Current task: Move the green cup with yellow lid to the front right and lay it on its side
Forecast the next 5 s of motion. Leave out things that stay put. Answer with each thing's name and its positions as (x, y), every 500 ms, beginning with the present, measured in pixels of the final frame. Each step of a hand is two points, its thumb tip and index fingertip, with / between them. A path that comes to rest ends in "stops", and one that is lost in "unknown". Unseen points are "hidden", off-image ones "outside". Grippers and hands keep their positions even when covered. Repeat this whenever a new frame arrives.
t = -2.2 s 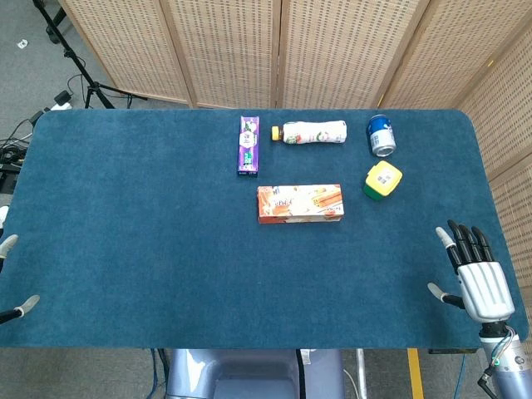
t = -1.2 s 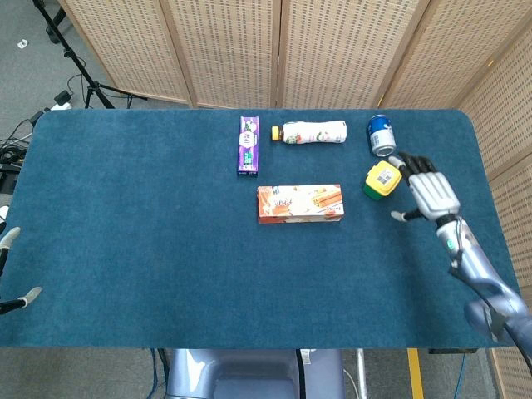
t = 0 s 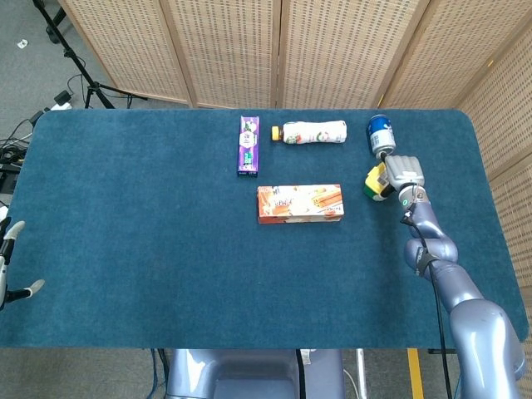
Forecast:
green cup with yellow lid: (382, 181) (380, 170) (373, 189) (413, 232) (403, 257) (392, 263) (387, 263) (387, 264) (387, 264) (387, 265) (382, 267)
left robot hand: (43, 281)/(24, 222) (44, 283)/(23, 223) (51, 291)/(36, 230) (49, 297)/(33, 234) (50, 297)/(35, 234) (49, 296)/(33, 234) (49, 296)/(34, 234) (52, 297)/(39, 235) (56, 298)/(44, 236) stops
right robot hand: (374, 198)/(379, 156) (370, 186)/(382, 147) (363, 205)/(373, 167) (399, 246)/(420, 209) (391, 271)/(409, 235) (381, 276)/(398, 234) (379, 278)/(383, 224) (389, 282)/(368, 235) (396, 282)/(364, 250) (392, 281)/(362, 253) (388, 282)/(369, 257)

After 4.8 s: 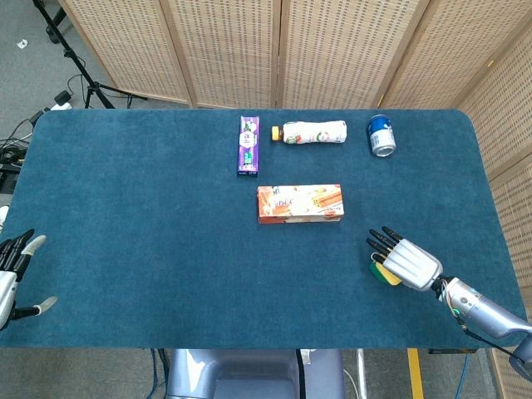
green cup with yellow lid: (387, 267) (375, 268) (371, 260) (378, 257) (388, 257) (391, 257) (391, 257) (391, 257) (389, 255) (371, 249) (363, 251)
right robot hand: (391, 282)/(372, 258) (385, 283)/(364, 256) (376, 278)/(368, 243) (379, 275)/(377, 241) (394, 274)/(390, 227) (393, 276)/(384, 225) (388, 277)/(374, 227) (382, 274)/(372, 236) (379, 269)/(374, 238) (360, 263)/(363, 234) (351, 265)/(359, 236)

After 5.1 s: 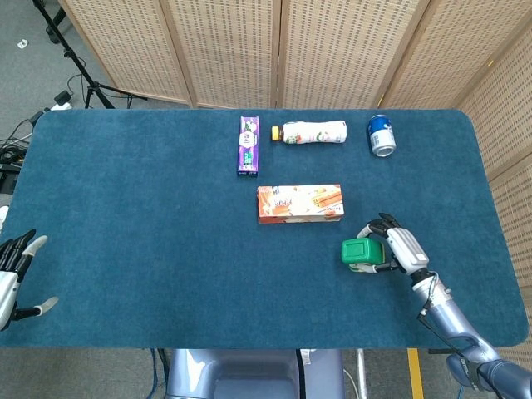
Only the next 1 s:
green cup with yellow lid: (362, 252) (363, 255) (370, 261)
right robot hand: (350, 265)/(358, 237) (350, 265)/(360, 239) (365, 270)/(369, 216)

